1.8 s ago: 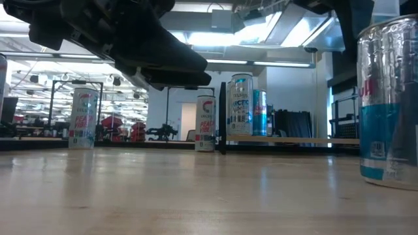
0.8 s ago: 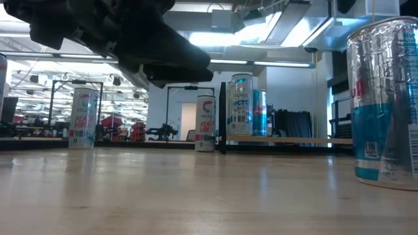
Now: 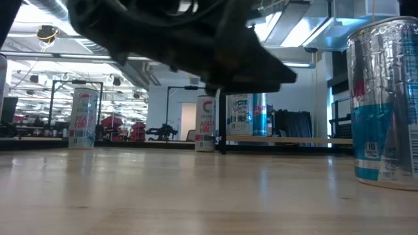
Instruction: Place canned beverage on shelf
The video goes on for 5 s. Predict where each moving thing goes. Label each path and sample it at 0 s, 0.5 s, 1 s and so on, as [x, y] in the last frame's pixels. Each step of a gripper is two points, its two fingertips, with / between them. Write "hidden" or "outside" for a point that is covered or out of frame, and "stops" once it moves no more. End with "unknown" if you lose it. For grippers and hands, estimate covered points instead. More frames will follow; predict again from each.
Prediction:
blue and silver Red Bull can: [389, 103] [386, 103] [384, 104] [374, 107] [368, 108] [372, 107] [373, 106] [370, 107] [335, 88] [297, 72] [272, 91]
robot's left gripper: [283, 87]/[297, 79] [314, 95]/[333, 88] [328, 90]/[346, 80] [323, 97]/[342, 89] [330, 93]/[349, 83] [315, 108]/[327, 97] [308, 113]/[319, 104] [308, 114]/[319, 105] [279, 84]/[281, 72] [263, 105]/[265, 102] [264, 100]/[267, 96]
robot's right gripper: outside/[409, 103] outside/[371, 109] [403, 94]/[362, 106] [405, 112]/[368, 116] [376, 120]/[363, 118] outside/[390, 88] [398, 6]/[360, 33] [365, 73]/[339, 82] [343, 63]/[332, 65] [286, 59]/[285, 59] [265, 81]/[265, 82]

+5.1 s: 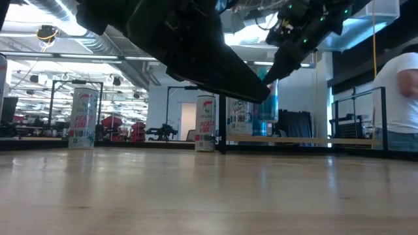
blue and silver Red Bull can: [267, 95] [263, 107] stops
robot's left gripper: [265, 99]/[268, 95] [265, 100]/[268, 95] [265, 100]/[268, 96] [272, 78]/[279, 72] [202, 39]/[207, 31] [136, 80]/[150, 82] [123, 87]/[137, 90] [93, 88]/[109, 97] [83, 94]/[98, 100] [89, 93]/[102, 100] [87, 86]/[102, 91]
robot's right gripper: [263, 83]/[263, 85] [257, 97]/[257, 98] [259, 88]/[260, 91] [284, 17]/[276, 34] [297, 7]/[276, 28] [297, 1]/[273, 23] [278, 22]/[267, 31] [274, 26]/[266, 29] [274, 29]/[266, 28] [273, 26]/[266, 27] [273, 28]/[263, 30]

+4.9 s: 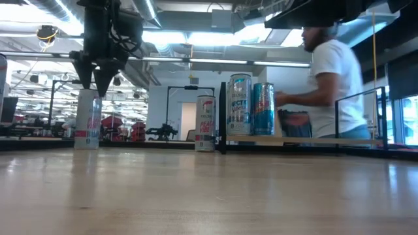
white Celsius Peach Vibe can: [88, 119] [88, 119] [89, 119] [107, 114] [153, 91] [205, 93] [223, 105] [227, 106] [227, 106] [227, 106] [252, 92]
robot's left gripper: [88, 90]/[102, 96] [84, 93]/[101, 95] [84, 106]/[97, 109] [102, 105]/[104, 105] [150, 81]/[148, 78] [208, 84]/[205, 76] [218, 95]/[217, 86] [215, 67]/[210, 52] [181, 71]/[175, 66] [193, 96]/[188, 95] [195, 95]/[190, 94]
robot's right gripper: [275, 24]/[264, 27] [266, 30]/[257, 32] [266, 29]/[257, 31] [266, 28]/[257, 31] [276, 36]/[264, 49] [288, 71]/[276, 81] [288, 72]/[276, 82] [288, 68]/[276, 80] [272, 69]/[256, 83] [242, 57]/[227, 74] [212, 64]/[203, 77]

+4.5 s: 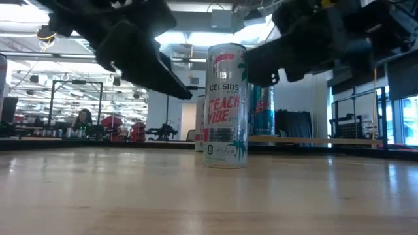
white Celsius Peach Vibe can: [227, 106] [252, 92] [278, 79] [299, 70] [299, 78] [293, 93] [285, 104] [281, 108] stops
robot's left gripper: [193, 96]/[188, 95] [195, 95]/[190, 94] [194, 97]/[189, 96] [194, 97]/[189, 96] [194, 96]/[189, 96] [194, 96]/[189, 96] [195, 96]/[189, 95] [195, 95]/[190, 95] [195, 96]/[190, 95] [196, 94]/[192, 92] [204, 66]/[214, 64]
robot's right gripper: [242, 57]/[227, 74] [212, 64]/[203, 77] [241, 48]/[232, 55] [286, 46]/[282, 50] [289, 58]/[286, 62] [282, 73]/[279, 77] [276, 86]/[273, 90] [271, 90]/[268, 94] [271, 90]/[267, 97] [276, 49]/[273, 60] [278, 7]/[262, 29]

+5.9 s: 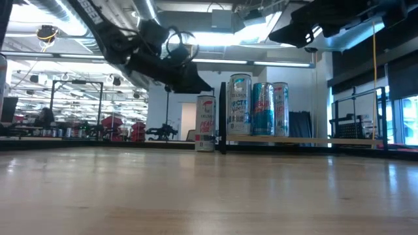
white Celsius Peach Vibe can: [205, 123] [205, 123] [204, 117] [206, 92] [252, 93] [277, 97] [282, 100] [285, 109] stops
robot's left gripper: [202, 92]/[211, 90] [204, 104]/[213, 103] [206, 100]/[211, 99] [207, 52]/[209, 47] [252, 49]/[257, 39] [282, 65]/[290, 56] [283, 65]/[293, 54] [283, 70]/[295, 57] [257, 55]/[264, 43] [237, 84]/[242, 80] [234, 83]/[240, 78]
robot's right gripper: [289, 18]/[269, 38] [284, 26]/[265, 45] [280, 32]/[264, 47] [276, 34]/[265, 52] [294, 59]/[284, 73] [328, 67]/[313, 74] [328, 64]/[314, 70] [326, 65]/[312, 71] [313, 66]/[298, 72] [300, 66]/[284, 82] [271, 85]/[264, 93]

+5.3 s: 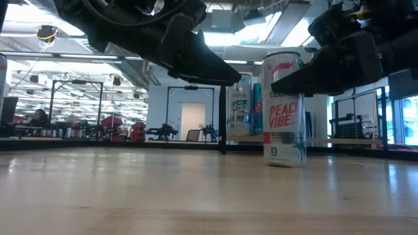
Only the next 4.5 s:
white Celsius Peach Vibe can: [284, 109] [289, 99] [294, 89] [293, 91] [287, 100] [285, 106] stops
robot's left gripper: [234, 83]/[239, 79] [234, 84]/[238, 80] [234, 84]/[238, 80] [234, 85]/[238, 81] [235, 84]/[238, 80] [235, 84]/[238, 80] [235, 84]/[238, 80] [227, 76]/[230, 76] [165, 44]/[174, 35] [67, 56]/[78, 54]
robot's right gripper: [270, 87]/[266, 91] [290, 53]/[289, 54] [290, 69]/[289, 72] [280, 87]/[281, 89] [274, 94]/[275, 96] [274, 94]/[276, 96] [282, 65]/[284, 69] [291, 37]/[286, 48] [293, 26]/[285, 38] [293, 25]/[285, 37]

